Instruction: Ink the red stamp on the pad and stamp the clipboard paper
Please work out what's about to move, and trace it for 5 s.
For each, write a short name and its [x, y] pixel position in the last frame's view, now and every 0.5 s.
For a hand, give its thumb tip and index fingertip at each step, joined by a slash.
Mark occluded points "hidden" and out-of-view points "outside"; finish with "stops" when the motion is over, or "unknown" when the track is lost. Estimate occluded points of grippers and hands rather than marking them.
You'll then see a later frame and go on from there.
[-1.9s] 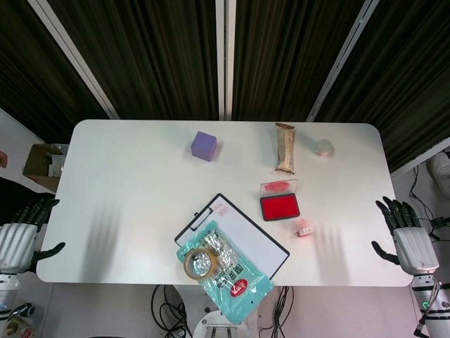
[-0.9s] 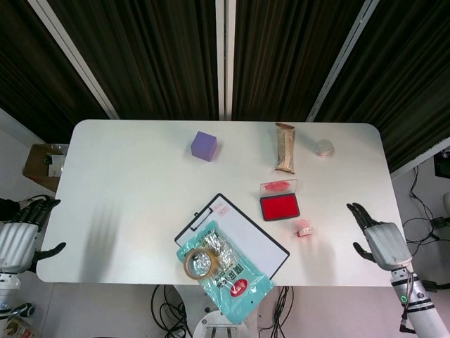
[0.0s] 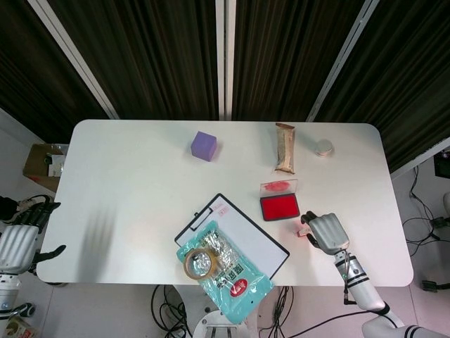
small red and white stamp: [304, 232] [304, 232] [304, 229] [296, 211] [287, 206] [284, 205] [284, 205] [284, 205] [279, 203] [256, 210] [239, 216]
right robot hand: [308, 235]/[302, 221] [307, 235]/[303, 224] [306, 233]/[303, 225] [296, 215]/[295, 207] [288, 209]/[285, 200] [285, 208]/[281, 200] [284, 209]/[280, 200] [285, 209]/[280, 201] [281, 207]/[276, 198] [258, 213]/[251, 205] [241, 218]/[234, 212]

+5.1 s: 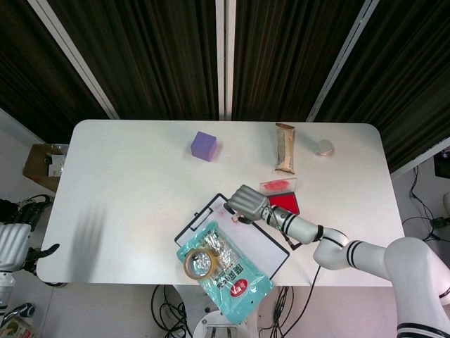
small red and white stamp: [237, 217] [229, 215] [227, 217] [226, 216] [227, 217] [226, 217] [226, 216] [227, 214] [253, 214] [296, 224] [301, 226]
left robot hand: [59, 245]/[52, 203] [58, 244]/[51, 201] [58, 243]/[51, 201] [58, 243]/[51, 201] [58, 244]/[51, 201] [57, 244]/[50, 201] [56, 243]/[49, 201] [57, 243]/[49, 201] [62, 244]/[56, 202] [66, 245]/[61, 204] [67, 246]/[62, 204]
right robot hand: [239, 219]/[231, 213] [231, 218]/[223, 211] [229, 218]/[221, 213] [229, 218]/[221, 212] [229, 218]/[221, 213] [228, 219]/[220, 213] [228, 218]/[220, 213] [229, 215]/[221, 209] [255, 217]/[248, 209] [297, 228]/[291, 220] [302, 229]/[296, 221]

